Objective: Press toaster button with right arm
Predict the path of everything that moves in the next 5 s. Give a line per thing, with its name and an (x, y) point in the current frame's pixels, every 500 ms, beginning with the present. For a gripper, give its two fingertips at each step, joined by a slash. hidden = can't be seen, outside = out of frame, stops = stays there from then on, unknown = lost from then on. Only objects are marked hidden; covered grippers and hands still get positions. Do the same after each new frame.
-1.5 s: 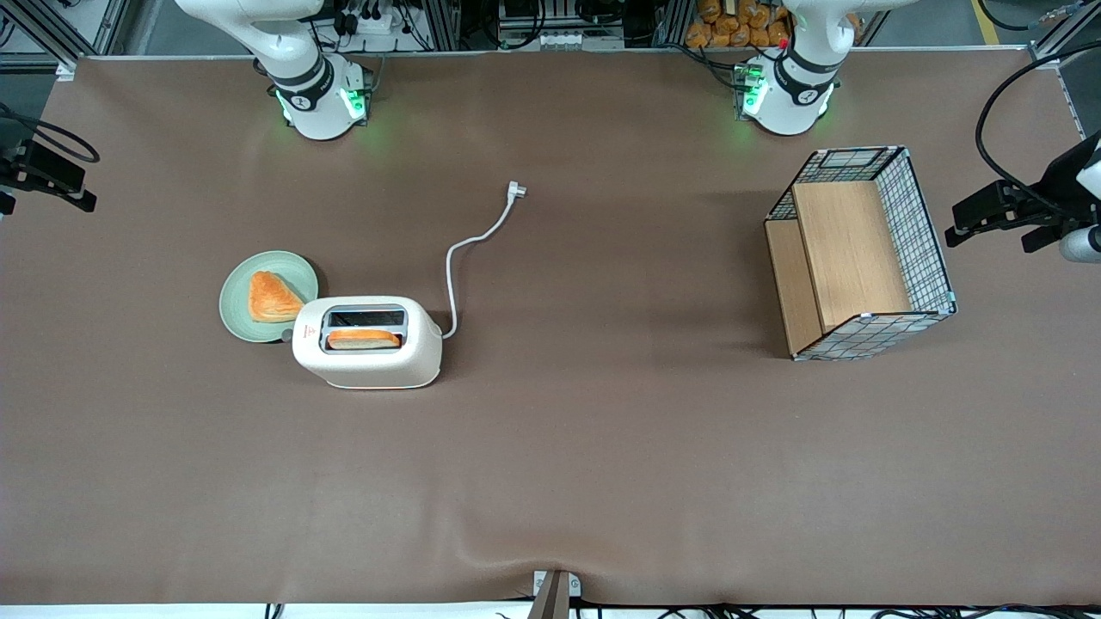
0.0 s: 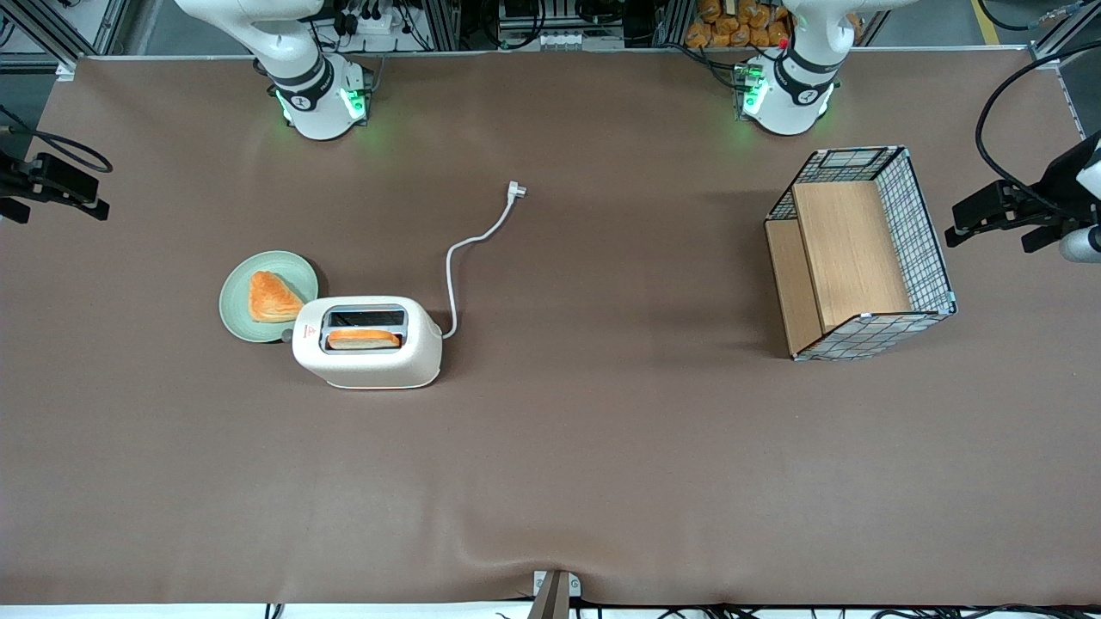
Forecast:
gripper: (35, 216)/(106, 214) (80, 239)/(144, 235) (163, 280)/(178, 279) (217, 297)/(218, 297) (256, 315)/(257, 315) (272, 331)/(273, 331) (285, 335)/(285, 335) (288, 337)/(289, 337) (294, 341)/(294, 341) stops

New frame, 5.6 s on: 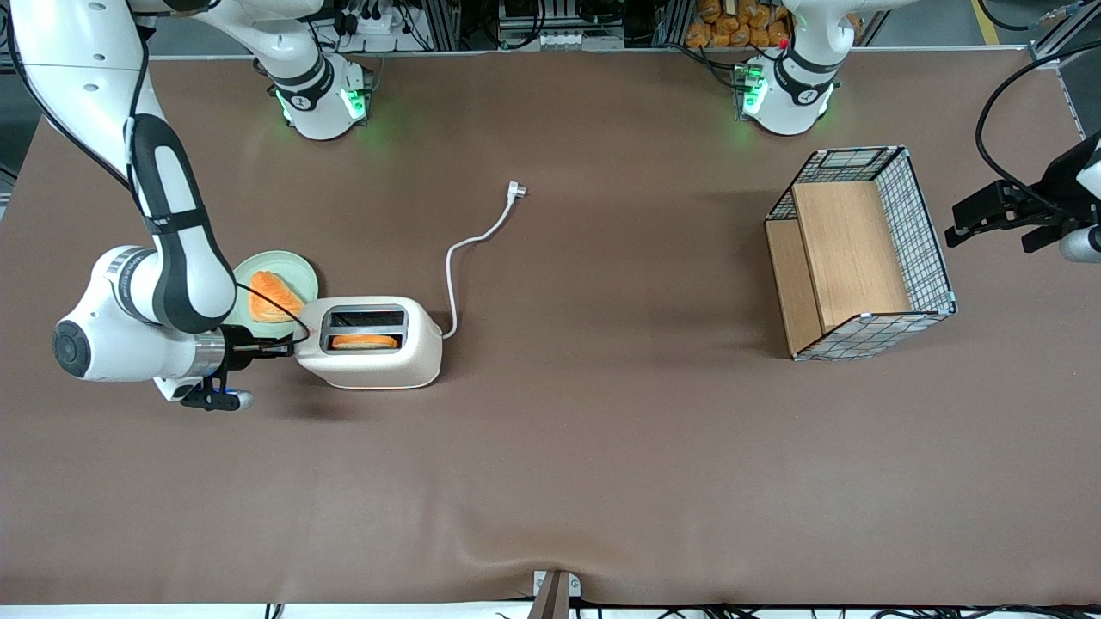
gripper: (302, 346)/(302, 346) (303, 347)/(303, 347) (304, 346)/(304, 346) (314, 349)/(315, 349) (279, 342)/(279, 342) (173, 341)/(208, 336) (28, 281)/(98, 276) outside/(68, 218) outside/(64, 205) (12, 199)/(81, 197) (1, 197)/(75, 195)

